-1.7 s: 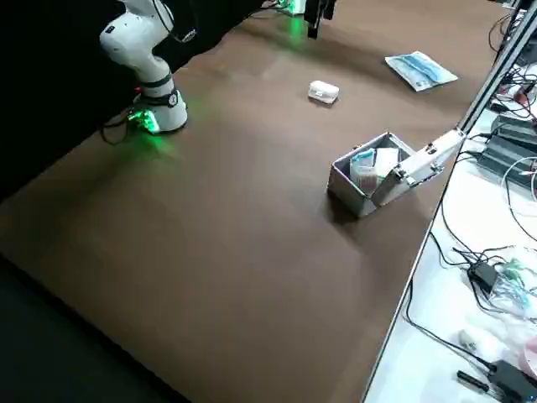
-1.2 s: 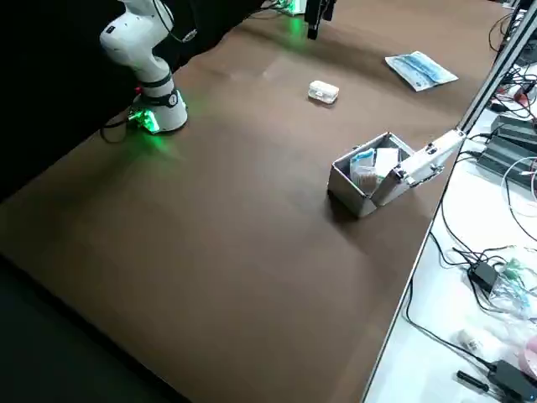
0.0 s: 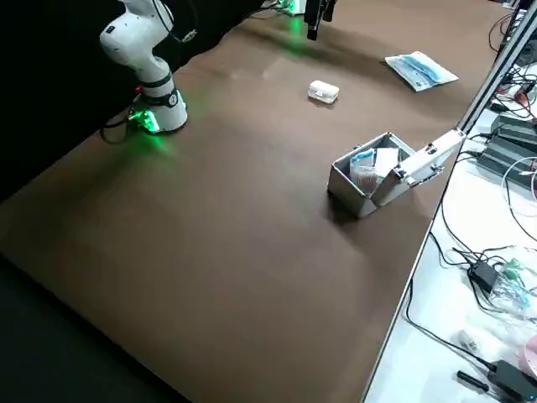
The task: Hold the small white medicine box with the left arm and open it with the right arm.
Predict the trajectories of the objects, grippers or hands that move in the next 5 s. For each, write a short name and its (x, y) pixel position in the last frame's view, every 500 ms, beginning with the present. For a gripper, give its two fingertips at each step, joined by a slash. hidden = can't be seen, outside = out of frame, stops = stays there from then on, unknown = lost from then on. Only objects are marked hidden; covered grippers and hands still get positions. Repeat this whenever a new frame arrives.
left gripper: (310, 39)/(313, 39) (310, 39)/(313, 39) (310, 39)/(313, 39) (311, 39)/(313, 39) (311, 39)/(314, 39) (316, 45)/(319, 44) (327, 56)/(329, 55) (332, 67)/(335, 67) (328, 80)/(330, 79) (327, 86)/(330, 85) (321, 91)/(323, 90)
right gripper: outside outside (390, 15)/(401, 28) (388, 19)/(400, 34) (383, 26)/(397, 43) (377, 35)/(392, 53) (369, 45)/(384, 61) (360, 54)/(376, 69) (351, 64)/(368, 78) (342, 79)/(358, 91) (335, 85)/(350, 97)

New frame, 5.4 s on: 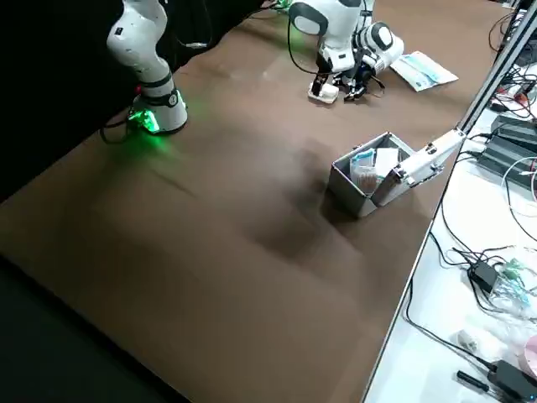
right gripper: (330, 87)/(345, 101) (326, 87)/(341, 100) (323, 87)/(337, 100) stops

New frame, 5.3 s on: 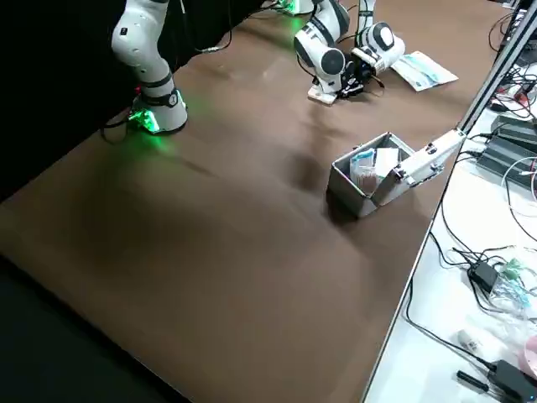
right gripper: (322, 86)/(336, 98) (327, 85)/(341, 97) (331, 84)/(345, 96) (340, 78)/(355, 90) (368, 55)/(385, 67) (394, 34)/(413, 44) (410, 19)/(429, 26) (425, 5)/(441, 9) (426, 0)/(442, 3) (422, 0)/(438, 3) outside

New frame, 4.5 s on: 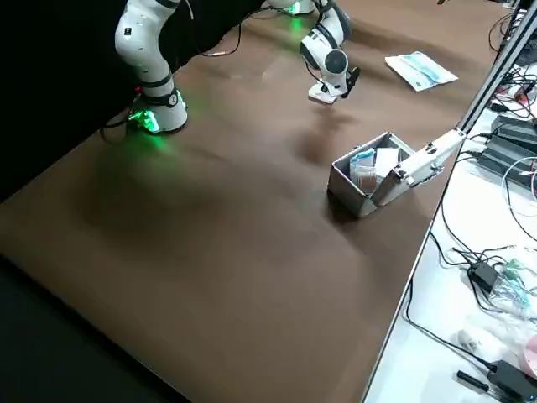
left gripper: (326, 77)/(329, 76) (330, 82)/(332, 81) (333, 86)/(336, 85) (336, 85)/(338, 84) (337, 83)/(340, 82) (338, 80)/(341, 80) (327, 65)/(330, 64) (316, 50)/(319, 50) (300, 38)/(302, 37) (283, 26)/(286, 25) (277, 27)/(279, 26)

